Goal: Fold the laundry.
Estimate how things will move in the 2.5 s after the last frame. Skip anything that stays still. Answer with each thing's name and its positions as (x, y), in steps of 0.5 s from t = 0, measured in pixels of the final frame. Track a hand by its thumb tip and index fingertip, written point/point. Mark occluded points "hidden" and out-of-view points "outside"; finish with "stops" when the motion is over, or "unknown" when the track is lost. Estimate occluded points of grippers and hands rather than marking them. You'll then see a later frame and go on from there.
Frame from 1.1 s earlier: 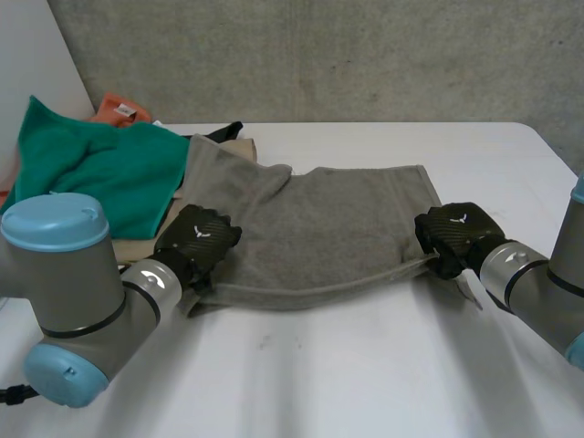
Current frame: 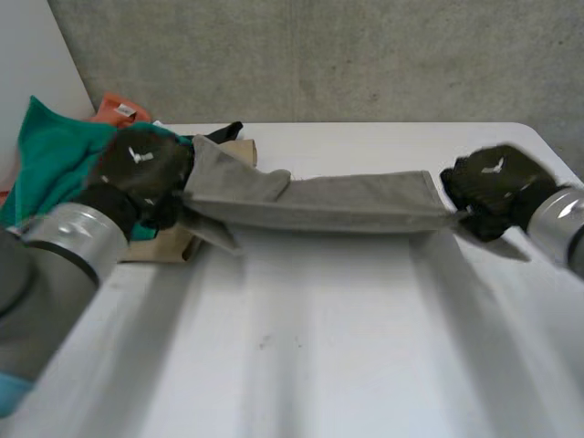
gray towel: (316, 201) (319, 250) (319, 252) (328, 149) (317, 132) (313, 227)
left black-gloved robot hand: (175, 215)/(184, 191) (207, 242)/(218, 226) (203, 249)/(214, 234) (201, 147)/(209, 125) (185, 193)/(202, 168) (180, 301)/(209, 270)
right black-gloved robot hand: (466, 224)/(457, 206) (438, 276)/(426, 262) (437, 294)/(427, 275) (450, 149)/(441, 125) (449, 190)/(439, 166) (442, 284)/(434, 265)

